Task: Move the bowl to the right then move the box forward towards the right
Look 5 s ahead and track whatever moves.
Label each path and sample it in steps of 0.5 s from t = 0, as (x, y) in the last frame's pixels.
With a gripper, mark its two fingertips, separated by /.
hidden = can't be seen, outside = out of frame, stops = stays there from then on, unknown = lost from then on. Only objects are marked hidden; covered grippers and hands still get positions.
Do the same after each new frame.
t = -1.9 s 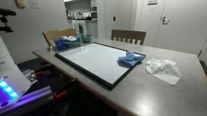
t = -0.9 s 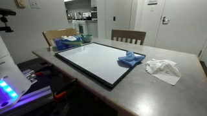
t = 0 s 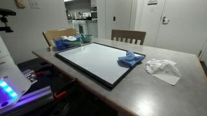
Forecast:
gripper: outside (91, 3)/(80, 2) (92, 8)/(83, 6) (93, 14)/(87, 12) (93, 17)/(88, 15) (93, 20)/(89, 18) (93, 25)/(90, 22) (93, 26)/(89, 23) (89, 33)/(86, 30) (89, 35)/(86, 33) (90, 36)/(87, 34)

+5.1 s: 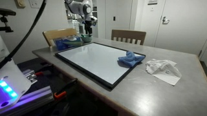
green bowl: (87, 38) (87, 38) (86, 38) (86, 38) (86, 37) (90, 35) (94, 35) (99, 36) (103, 37) (107, 39) (117, 42)
white marker with green cap: (85, 38) (85, 38) (85, 38) (85, 37) (85, 36) (89, 34) (93, 34) (96, 35) (99, 37) (102, 38) (112, 41)
gripper: (90, 37)/(87, 34) (90, 38)/(87, 36) (90, 38)/(88, 37) (89, 39)/(89, 39) (89, 37)/(89, 37) (94, 35)/(93, 35) (98, 36)/(98, 36) (99, 34)/(99, 34) (98, 34)/(98, 34) (103, 37)/(103, 37) (116, 43)/(116, 42)

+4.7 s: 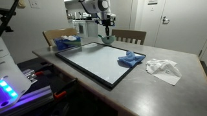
green bowl: (108, 40) (121, 43) (129, 45) (136, 47) (147, 49) (157, 52) (159, 53) stops
white marker with green cap: (103, 38) (116, 42) (125, 43) (133, 45) (143, 47) (152, 49) (155, 50) (155, 50) (155, 49) stops
white paper napkin: (164, 71) (164, 71) (164, 71) (164, 71) (164, 71) (164, 71) (164, 71) (165, 73) (167, 74) stops
gripper: (108, 39)/(108, 39) (119, 43)/(119, 43) (124, 46)/(124, 46) (126, 47)/(126, 46) (131, 48)/(132, 48) (146, 53)/(147, 53) (147, 52)/(148, 52) (147, 52)/(147, 52) (144, 53)/(147, 53) (141, 52)/(152, 52) (134, 44)/(147, 43)

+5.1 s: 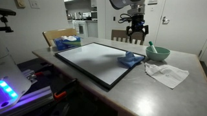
gripper: (131, 42)/(143, 41) (123, 38)/(132, 37) (121, 37)/(129, 36) (116, 36)/(121, 35) (113, 34)/(114, 33) (112, 34)/(113, 33) (103, 30)/(104, 31) (102, 28)/(99, 28) (99, 28)/(96, 28) (89, 28)/(85, 27) (87, 28)/(81, 27)

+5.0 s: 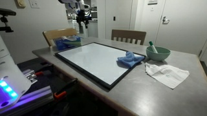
gripper: (87, 28)/(81, 27) (83, 29)/(77, 28) (77, 32)/(70, 31) (80, 34)/(74, 35) (84, 35)/(78, 36) (84, 34)/(78, 35) (83, 35)/(76, 36) (78, 38)/(72, 37) (77, 39)/(71, 39) (79, 39)/(73, 38) (81, 40)/(75, 39)

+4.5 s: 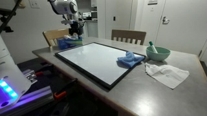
blue tissue box: (70, 43) (70, 42) (71, 42) (72, 42) (75, 42) (84, 39) (92, 39) (98, 38) (102, 38) (106, 38) (109, 38)
gripper: (79, 39)/(73, 38) (81, 39)/(75, 39) (81, 40)/(75, 39) (80, 40)/(77, 39) (83, 38)/(81, 38) (90, 36)/(89, 36) (97, 38)/(97, 38) (103, 39)/(103, 39) (104, 40)/(105, 40) (107, 40)/(108, 40) (111, 40)/(111, 39)

